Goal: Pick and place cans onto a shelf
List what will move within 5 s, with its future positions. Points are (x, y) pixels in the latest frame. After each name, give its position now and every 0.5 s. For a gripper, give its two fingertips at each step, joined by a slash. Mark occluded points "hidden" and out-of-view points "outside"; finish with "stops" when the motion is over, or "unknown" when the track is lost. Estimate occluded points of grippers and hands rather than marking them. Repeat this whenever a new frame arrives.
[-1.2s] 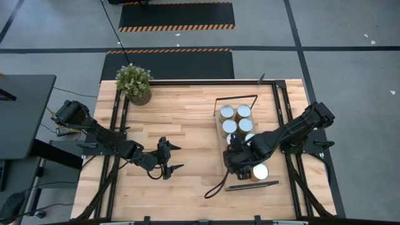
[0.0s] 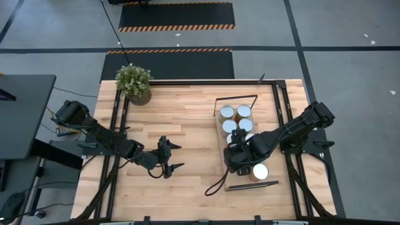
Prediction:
robot's left gripper: (182, 148)/(184, 164) (182, 148)/(184, 164) (181, 146)/(182, 163) (172, 134)/(172, 148) (163, 125)/(164, 138) (155, 114)/(157, 120) (148, 111)/(148, 111) (143, 108)/(143, 108) stops
robot's right gripper: (234, 160)/(232, 145) (235, 153)/(234, 138) (234, 152)/(234, 136) (238, 154)/(236, 137) (247, 146)/(245, 129) (255, 134)/(254, 119) (254, 127)/(255, 112) (252, 118)/(255, 104) (266, 89)/(278, 84) stops

